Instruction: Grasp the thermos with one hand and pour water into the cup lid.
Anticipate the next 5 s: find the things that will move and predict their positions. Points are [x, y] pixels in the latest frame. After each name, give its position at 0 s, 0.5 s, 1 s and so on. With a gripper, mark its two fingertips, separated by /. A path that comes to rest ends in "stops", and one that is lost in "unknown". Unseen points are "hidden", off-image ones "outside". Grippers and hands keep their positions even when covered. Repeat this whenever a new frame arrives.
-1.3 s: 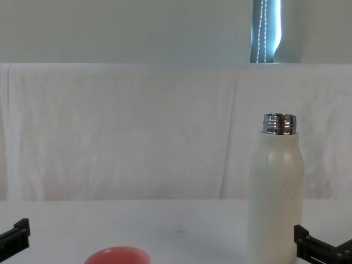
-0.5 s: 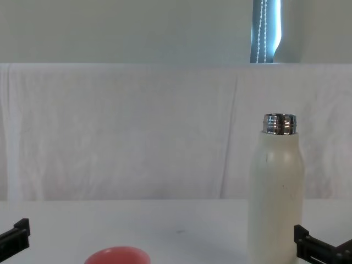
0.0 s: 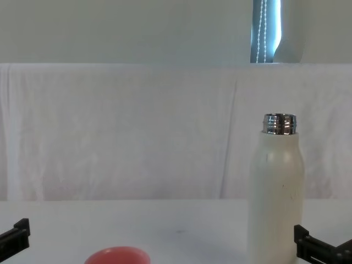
robot's right gripper: [296, 221]/outside [293, 225]/[349, 220] [282, 220]/[333, 219] [271, 209]/[320, 207] [261, 199]/[309, 197] [256, 195]/[303, 192] [250, 192]/[296, 189] [245, 191]/[289, 187] [246, 192]/[291, 188] stops

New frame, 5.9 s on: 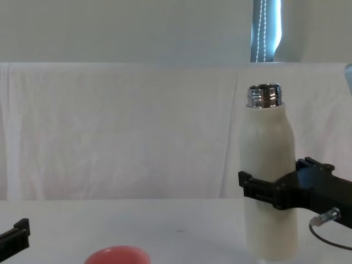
cream thermos with steel neck: [268, 177] [250, 167] [236, 166] [223, 174] [212, 182] [205, 194] [203, 200] [202, 202] [201, 204] [202, 202] [202, 201]
robot's right gripper: [241, 170]/[282, 157] [221, 166]/[258, 144] [209, 174]/[243, 140] [196, 189]/[226, 147] [186, 202]/[211, 154] [184, 216]/[204, 164] [187, 236]/[201, 181] [190, 237]/[200, 181] [190, 237]/[197, 180] [190, 238]/[194, 180] [191, 236]/[193, 179]

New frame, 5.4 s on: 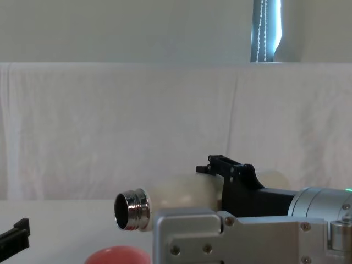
cream thermos with steel neck: [202, 199] [201, 196] [202, 194] [201, 192] [201, 190] [200, 189] [200, 187] [201, 184] [202, 183] stops
robot's right gripper: [194, 231]/[194, 174] [193, 229]/[192, 172] [193, 226]/[192, 169] [195, 223]/[193, 166] [194, 223]/[192, 166] [193, 221]/[191, 164] [193, 218]/[190, 161] [193, 216]/[190, 159] [194, 215]/[191, 158] stops

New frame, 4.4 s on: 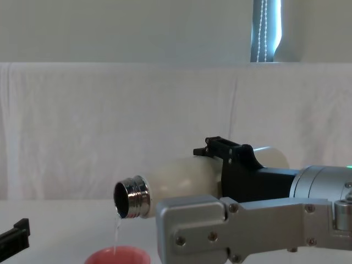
cream thermos with steel neck: [202, 182] [203, 183] [199, 178] [194, 170] [194, 163] [199, 160] [216, 149] [227, 144] [236, 142] [248, 148] [264, 162]
robot's right gripper: [195, 214]/[192, 158] [196, 215]/[193, 158] [187, 211]/[191, 153] [178, 199]/[191, 141] [175, 188]/[195, 133] [178, 184]/[203, 131] [189, 168]/[221, 123] [197, 158]/[233, 117] [203, 148]/[243, 114] [216, 152]/[257, 127] [235, 158]/[277, 144]

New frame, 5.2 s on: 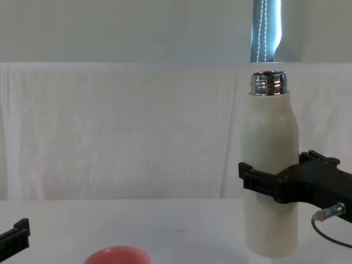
cream thermos with steel neck: [270, 168] [282, 180] [284, 187] [287, 194] [284, 193] [282, 196] [282, 198] [282, 200] stops
robot's right gripper: [241, 160]/[284, 149] [253, 167]/[296, 161] [257, 176]/[299, 170] [259, 181]/[302, 174] [256, 180]/[298, 173] [255, 184]/[297, 178] [254, 188]/[296, 181] [255, 189]/[296, 183] [254, 189]/[298, 183] [255, 189]/[298, 183] [261, 188]/[305, 183]

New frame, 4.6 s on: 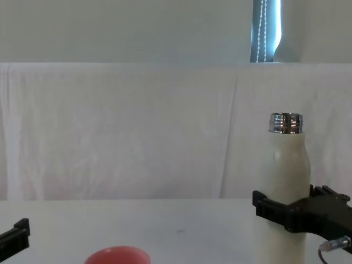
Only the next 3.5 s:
robot's right gripper: [256, 189]/[299, 183] [261, 189]/[306, 183] [263, 194]/[309, 187] [261, 205]/[308, 196] [248, 216]/[297, 204] [248, 229]/[297, 215] [257, 241]/[308, 227] [257, 240]/[307, 226]

